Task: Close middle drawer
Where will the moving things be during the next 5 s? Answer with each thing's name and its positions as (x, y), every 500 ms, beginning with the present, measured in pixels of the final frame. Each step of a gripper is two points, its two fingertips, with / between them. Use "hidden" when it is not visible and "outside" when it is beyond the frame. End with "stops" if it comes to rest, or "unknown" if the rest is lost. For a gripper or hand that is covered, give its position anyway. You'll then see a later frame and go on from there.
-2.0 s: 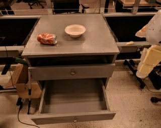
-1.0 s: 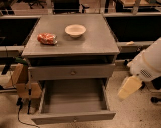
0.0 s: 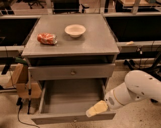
gray wooden drawer with knob: (74, 101) (74, 101) (74, 101) (74, 101) (74, 101) (74, 101) (74, 101) (74, 100) (74, 99) (74, 97) (74, 95)
robot gripper: (89, 116)/(87, 113) (89, 117)/(87, 114) (89, 117)/(88, 114) (91, 118)/(90, 116) (96, 120)/(95, 117) (100, 121)/(99, 119) (100, 120)/(99, 117) (99, 117)/(98, 115) (98, 116)/(97, 114) (95, 112)/(95, 110) (93, 108)/(92, 106)

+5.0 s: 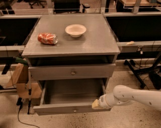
gray wooden drawer with knob: (74, 95) (74, 93) (74, 91) (74, 91) (74, 91) (74, 90) stops
robot gripper: (93, 108)/(92, 106) (90, 105)/(90, 103) (89, 102)/(88, 100) (89, 103)/(89, 101) (90, 102)/(90, 100) (91, 101)/(90, 99) (91, 99)/(91, 97) (91, 99)/(91, 97) (93, 99)/(93, 97) stops

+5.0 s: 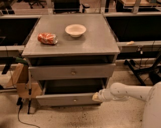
robot gripper: (93, 99)/(93, 98) (96, 100)/(95, 99) (99, 101)/(98, 99) (99, 102)/(98, 100) (99, 102)/(98, 100) (104, 107)/(97, 99) (108, 110)/(96, 98) (103, 106)/(96, 98) (98, 101)/(96, 99) (98, 101)/(97, 99) (97, 100)/(95, 98)

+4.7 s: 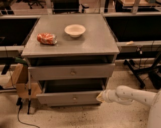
robot gripper: (98, 101)/(97, 98) (96, 99)/(95, 97) (93, 100)/(92, 98) (92, 101)/(91, 100) (92, 100)/(91, 98) (92, 98)/(92, 96) (92, 97)/(92, 96) (93, 98)/(92, 97) (94, 101)/(93, 99) (95, 104)/(95, 102) (95, 104)/(95, 102)

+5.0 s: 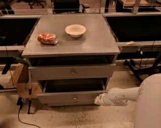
robot gripper: (95, 104)/(95, 102) (94, 98)/(93, 96) (93, 96)/(93, 94) (93, 96)/(93, 94) (93, 96)/(93, 94) (93, 96)/(93, 94) (92, 97)/(91, 95) (89, 98)/(88, 96) (83, 98)/(83, 96) (81, 98)/(81, 96) (80, 97)/(80, 96)

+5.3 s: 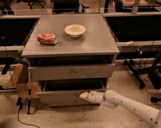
robot gripper: (80, 97)/(80, 96) (81, 97)/(81, 96) (81, 97)/(81, 96) (81, 97)/(81, 95) (81, 97)/(81, 95) (82, 97)/(82, 95) (83, 97)/(83, 96) (84, 96)/(85, 95) stops

